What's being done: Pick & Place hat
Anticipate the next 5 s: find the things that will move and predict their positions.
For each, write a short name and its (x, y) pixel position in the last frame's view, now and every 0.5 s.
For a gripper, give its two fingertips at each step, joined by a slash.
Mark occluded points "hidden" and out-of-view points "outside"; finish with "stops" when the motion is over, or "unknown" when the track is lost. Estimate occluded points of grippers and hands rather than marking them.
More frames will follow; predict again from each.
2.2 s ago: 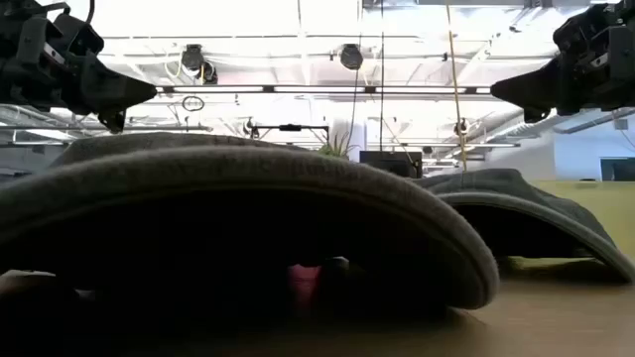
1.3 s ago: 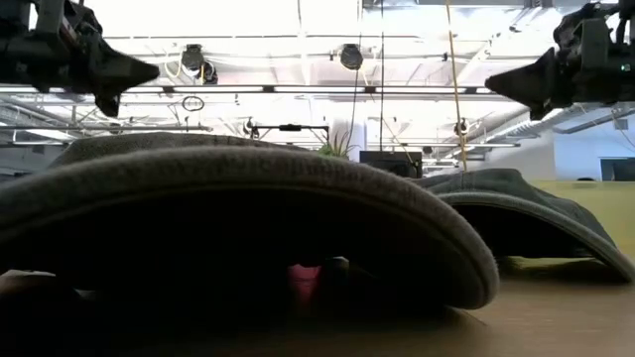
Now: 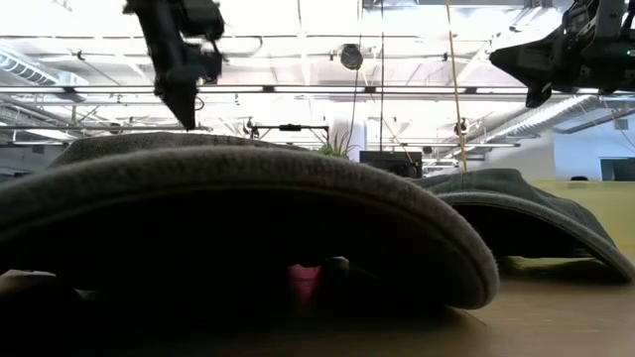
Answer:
grey-green baseball cap: hidden hidden hidden hidden hidden hidden hidden hidden (203, 111) (209, 93) (208, 98)
robot's left gripper: (190, 135)/(192, 134) (174, 170)/(177, 172) (166, 191)/(169, 194) (161, 203)/(163, 205) (161, 204)/(161, 204) (166, 170)/(166, 170) (183, 133)/(183, 133) (191, 121)/(192, 120) (208, 88)/(208, 88) (211, 70)/(212, 68) (217, 75)/(218, 74)
robot's right gripper: (485, 76)/(485, 76) (484, 83)/(484, 83) (481, 93)/(481, 93) (481, 97)/(481, 97) (481, 99)/(481, 99) (481, 99)/(481, 99) (481, 99)/(481, 99) (481, 104)/(481, 104) (481, 110)/(481, 110) stops

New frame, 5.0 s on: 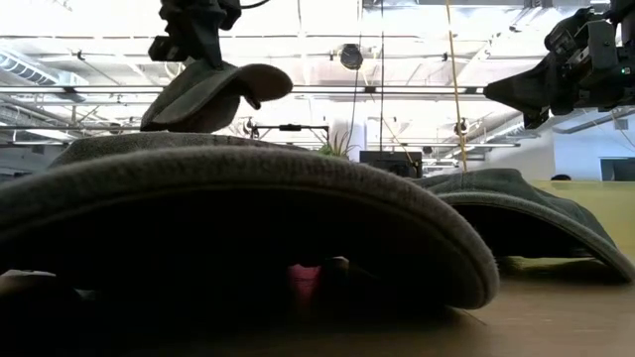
grey-green baseball cap: (208, 98) (215, 117) (215, 139) (214, 154) hidden hidden hidden hidden hidden hidden hidden
robot's left gripper: (217, 75)/(218, 74) (222, 93)/(223, 91) (213, 115)/(215, 113) (204, 146)/(207, 144) (227, 144)/(229, 142) (268, 148)/(269, 148) (252, 176)/(253, 176) (237, 180)/(238, 180) (256, 123)/(256, 122) (324, 41)/(324, 39) (324, 57)/(324, 55)
robot's right gripper: (481, 111)/(481, 111) (482, 113)/(482, 113) (482, 114)/(482, 114) (482, 114)/(482, 114) (482, 114)/(482, 114) (482, 112)/(482, 112) (482, 114)/(482, 114) (482, 114)/(482, 114) (482, 119)/(482, 119) (480, 122)/(480, 123) (480, 125)/(480, 126)

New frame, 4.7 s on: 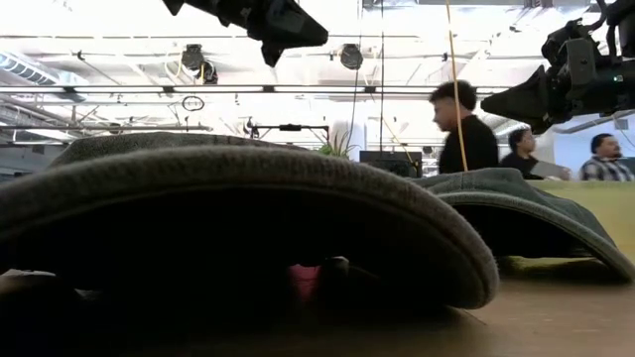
grey-green baseball cap: (504, 222) (504, 222) (504, 222) (504, 222) (504, 222) (504, 222) (504, 220) (508, 189) (513, 157) (490, 95) (333, 51)
robot's left gripper: (326, 41)/(326, 39) (322, 49)/(322, 47) (301, 19)/(301, 16) (266, 1)/outside outside outside outside outside outside outside outside
robot's right gripper: (480, 123)/(480, 124) (479, 131)/(479, 131) (461, 113)/(460, 116) (421, 87)/(420, 95) (420, 92)/(418, 103) (453, 137)/(453, 163) (446, 185)/(447, 199) (449, 186)/(450, 193) (470, 185)/(470, 187) (454, 47)/(454, 48) (330, 13)/(330, 13)

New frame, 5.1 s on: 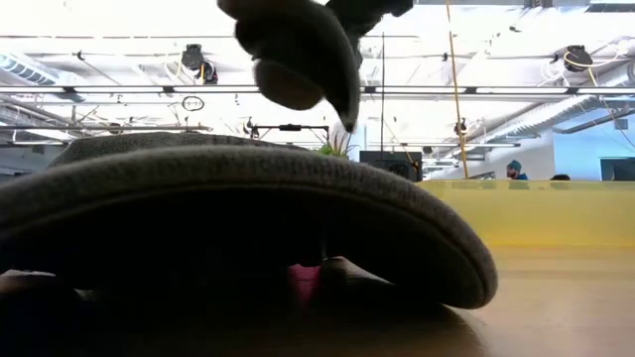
grey-green baseball cap: (300, 50) (224, 87) (216, 110) (224, 124) hidden hidden hidden hidden hidden hidden hidden
robot's left gripper: outside outside outside outside outside outside (215, 52)/(213, 50) (228, 112)/(224, 109) (203, 167)/(201, 166) (199, 163)/(197, 163) (205, 127)/(204, 125)
robot's right gripper: (312, 23)/(312, 23) (247, 74)/(247, 74) (246, 104)/(246, 104) (250, 112)/(250, 112) (258, 133)/(256, 130) (253, 122)/(253, 116) (247, 104)/(251, 106) (245, 146)/(249, 146) (252, 153)/(256, 152) (266, 161)/(269, 161) (262, 140)/(265, 141)

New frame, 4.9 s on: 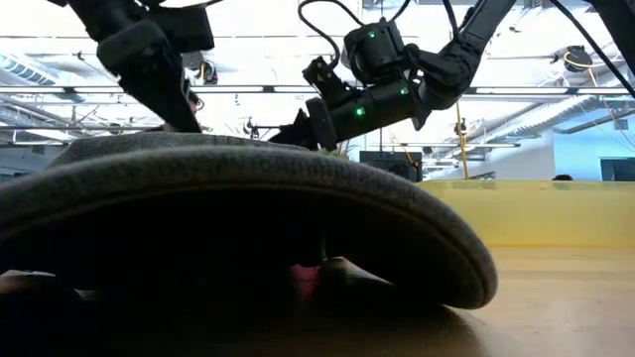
robot's left gripper: (204, 137)/(202, 135) (191, 136)/(189, 135) (171, 146)/(169, 145) (158, 153)/(157, 152) (144, 176)/(142, 177) (164, 165)/(162, 166) (168, 127)/(166, 123) (145, 176)/(142, 176) (150, 186)/(148, 187) (140, 196)/(137, 197) (164, 143)/(160, 141)
robot's right gripper: (263, 144)/(266, 145) (258, 128)/(261, 130) (241, 173)/(246, 175) (248, 185)/(252, 186) (247, 175)/(251, 176) (246, 158)/(250, 160) (243, 159)/(246, 161) (243, 156)/(247, 159) (244, 161)/(248, 163) (246, 165)/(249, 166) (241, 148)/(244, 150)

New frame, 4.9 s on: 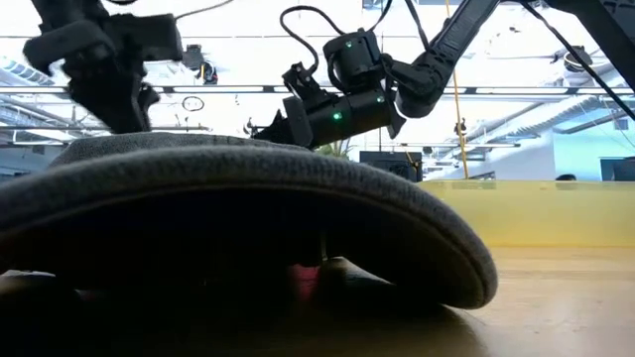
robot's left gripper: (158, 154)/(153, 152) (187, 126)/(184, 125) (215, 110)/(214, 109) (222, 116)/(225, 117) (242, 134)/(244, 132) (240, 174)/(243, 174) (227, 192)/(230, 192) (237, 169)/(241, 169) (245, 115)/(248, 113) (273, 67)/(271, 60) (296, 11)/(294, 2)
robot's right gripper: (241, 145)/(245, 147) (237, 164)/(241, 166) (233, 160)/(236, 161) (265, 118)/(266, 120) (349, 91)/(348, 96) (364, 87)/(364, 92) (365, 90)/(364, 94) (365, 90)/(364, 94) (365, 95)/(365, 99) (374, 113)/(374, 118) (531, 76)/(529, 93)

